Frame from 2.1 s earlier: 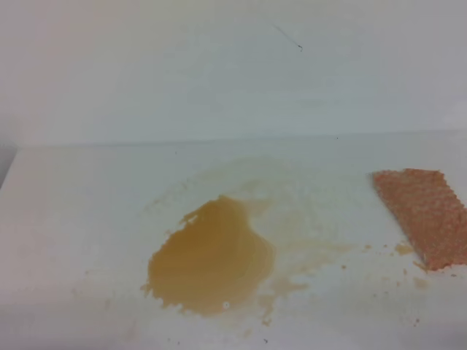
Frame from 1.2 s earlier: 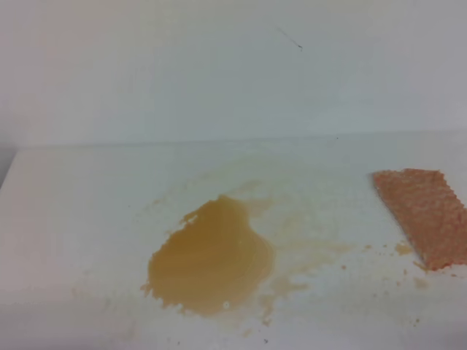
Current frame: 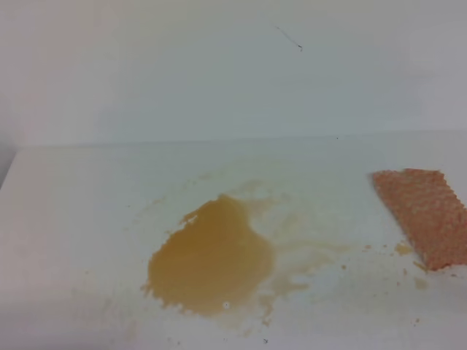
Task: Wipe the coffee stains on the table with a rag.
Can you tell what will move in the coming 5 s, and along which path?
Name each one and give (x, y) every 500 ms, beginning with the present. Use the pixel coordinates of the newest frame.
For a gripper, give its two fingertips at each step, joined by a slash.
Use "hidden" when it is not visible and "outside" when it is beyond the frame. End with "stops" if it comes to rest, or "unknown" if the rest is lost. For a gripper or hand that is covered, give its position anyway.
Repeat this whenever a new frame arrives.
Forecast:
pink rag: (427, 217) (427, 217) (427, 217) (427, 217) (427, 217) (427, 217) (427, 217) (427, 217) (427, 217) (423, 220) (379, 235)
robot's right gripper: outside outside outside outside outside outside (454, 182)/outside (422, 215)/outside (421, 224)/(460, 217) (436, 231)/(443, 229) (378, 243)/(379, 243)

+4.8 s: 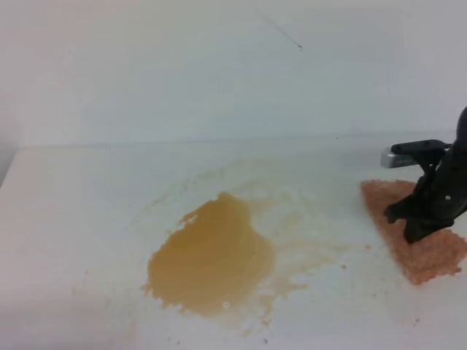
pink rag: (413, 230) (329, 243) (284, 249) (258, 251) (255, 252) (256, 252) (255, 250) (259, 240) (254, 230) (222, 240) (204, 258)
robot's right gripper: (411, 238)/(413, 237) (330, 253)/(332, 253) (282, 262)/(284, 261) (252, 259)/(255, 258) (235, 239)/(263, 225) (240, 224)/(272, 204) (242, 230)/(253, 222) (258, 207)/(260, 206) (249, 210)/(251, 208) (205, 246)/(207, 244) (190, 271)/(192, 269)

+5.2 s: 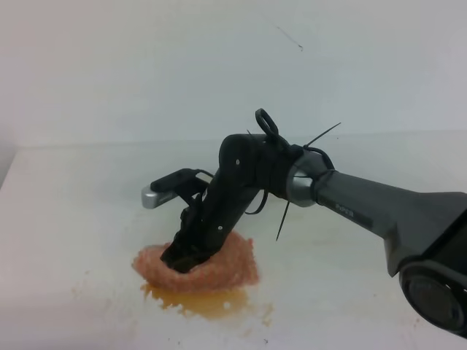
pink rag: (200, 265) (198, 284) (199, 284) (200, 284) (200, 284) (200, 284) (200, 284) (200, 284) (200, 284) (201, 287) (184, 307)
robot's right gripper: (188, 281)/(190, 279) (191, 303)/(193, 301) (182, 280)/(196, 265) (212, 162)/(219, 156) (266, 124)/(267, 124) (281, 176)/(282, 176) (257, 222)/(268, 210) (218, 257)/(242, 223) (228, 262)/(243, 238) (242, 268)/(243, 267) (215, 304)/(216, 303)

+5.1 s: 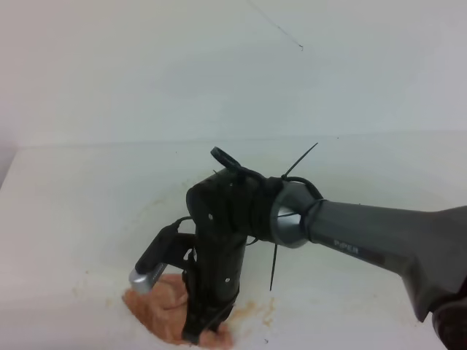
pink rag: (179, 314) (228, 283) (276, 253) (318, 230) (333, 237) (325, 236) (334, 238) stops
robot's right gripper: (216, 304)/(216, 302) (262, 260)/(263, 259) (310, 202)/(311, 201) (376, 196)/(377, 196) (390, 209)/(392, 209) (359, 208)/(373, 200) (355, 175)/(386, 157) (438, 108)/(440, 107) outside outside outside

